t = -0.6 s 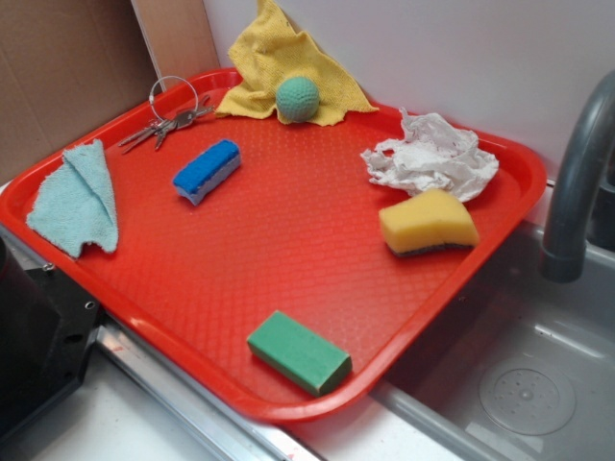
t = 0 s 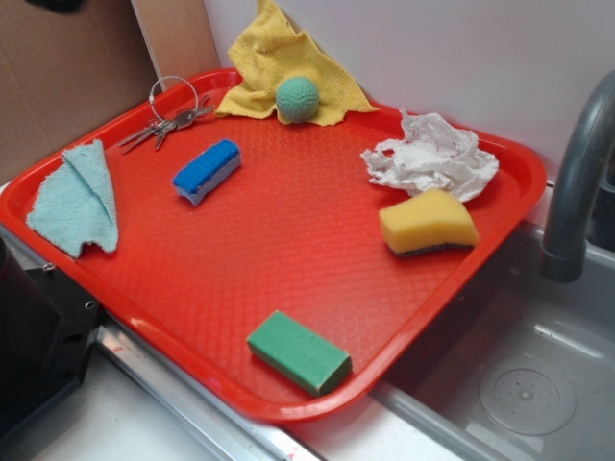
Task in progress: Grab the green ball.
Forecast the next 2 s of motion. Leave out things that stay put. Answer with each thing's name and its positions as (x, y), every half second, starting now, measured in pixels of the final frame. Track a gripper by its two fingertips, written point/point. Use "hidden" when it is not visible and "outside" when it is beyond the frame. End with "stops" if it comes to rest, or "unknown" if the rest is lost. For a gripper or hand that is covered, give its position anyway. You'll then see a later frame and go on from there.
robot's right gripper: outside/(77, 9) (174, 38)/(236, 49) (239, 89)/(295, 96) (269, 83)/(321, 90) (254, 104)/(288, 111)

